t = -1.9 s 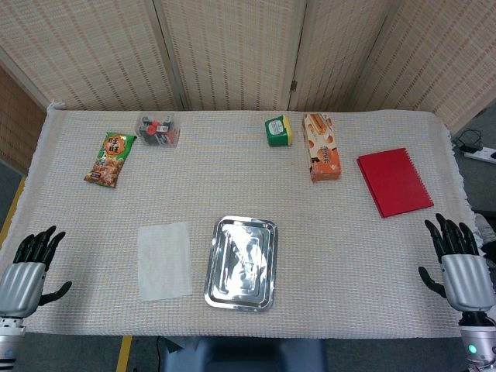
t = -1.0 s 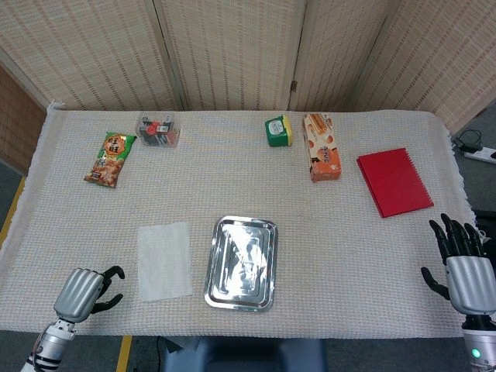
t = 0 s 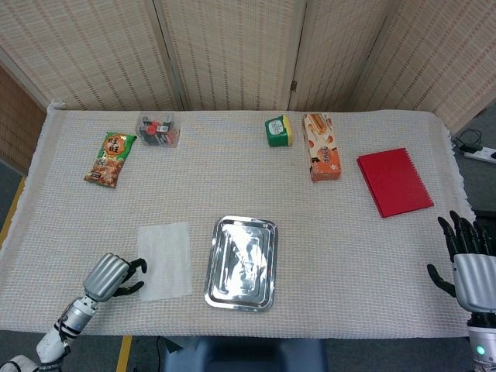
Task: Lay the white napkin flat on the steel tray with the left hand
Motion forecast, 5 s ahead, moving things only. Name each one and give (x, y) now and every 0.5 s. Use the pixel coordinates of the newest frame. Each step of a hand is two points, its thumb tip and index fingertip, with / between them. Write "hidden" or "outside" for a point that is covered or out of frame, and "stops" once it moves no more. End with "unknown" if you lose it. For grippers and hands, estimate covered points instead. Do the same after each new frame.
white napkin: (164, 261) (164, 261) (171, 260) (174, 260) (175, 258) (171, 249) (172, 240) (204, 255) (228, 268) (242, 269) (251, 262)
left robot hand: (143, 283)/(144, 271) (129, 275)/(133, 263) (142, 275)/(148, 259) (153, 276)/(160, 259) (155, 274)/(159, 264) (151, 262)/(153, 255) (152, 250)/(154, 243) (182, 262)/(185, 257) (209, 268)/(213, 263) (225, 270)/(229, 265) (230, 267)/(237, 257)
right robot hand: (429, 265)/(439, 218) (434, 264)/(446, 217) (434, 264)/(446, 217) (436, 263)/(448, 217) (436, 264)/(448, 218) (434, 266)/(445, 218) (431, 269)/(443, 221) (431, 276)/(443, 228) (455, 277)/(469, 231) (473, 278)/(487, 233) (480, 278)/(493, 235)

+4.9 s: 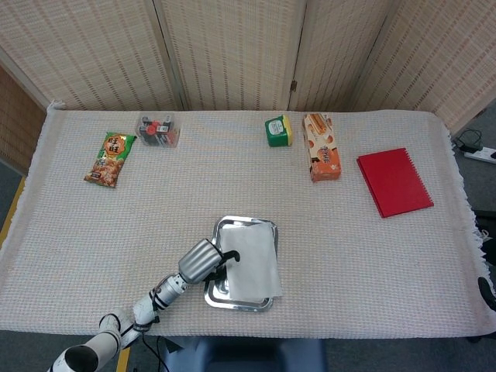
white napkin: (251, 262) (251, 261) (251, 261) (251, 261) (251, 261) (251, 261) (250, 262) (248, 262) (245, 260) (242, 261) (240, 262)
left robot hand: (232, 268)/(238, 260) (221, 263)/(235, 242) (216, 264)/(233, 248) (224, 277)/(242, 270) (237, 286)/(254, 281) (243, 291)/(258, 284) (241, 294)/(255, 286) (237, 294)/(250, 287) (232, 292)/(244, 284) (228, 293)/(240, 285) (228, 294)/(239, 286)
right robot hand: (481, 278)/(494, 235) (477, 277)/(490, 234) (471, 276)/(485, 233) (468, 276)/(482, 232) (468, 277)/(482, 232) (469, 277)/(483, 233) (470, 277)/(484, 233) (468, 278)/(482, 233) (467, 278)/(481, 233) stops

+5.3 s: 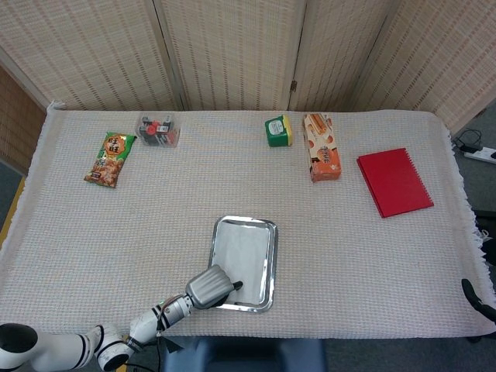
left robot hand: (229, 295)/(240, 287) (233, 295)/(243, 288) (234, 286)/(251, 274) (233, 275)/(248, 261) (211, 265)/(224, 245) (211, 284)/(223, 268) (210, 292)/(221, 280) (211, 296)/(221, 284) (213, 298)/(224, 287) (214, 293)/(227, 281) (182, 273)/(195, 253)
right robot hand: (464, 280)/(481, 234) (463, 281)/(481, 234) (463, 280)/(480, 234) (460, 281)/(480, 233) (454, 280)/(480, 228) (456, 279)/(483, 230) (457, 280)/(484, 231) (458, 279)/(484, 232) (459, 279)/(485, 233) (459, 280)/(485, 232) (454, 280)/(480, 231)

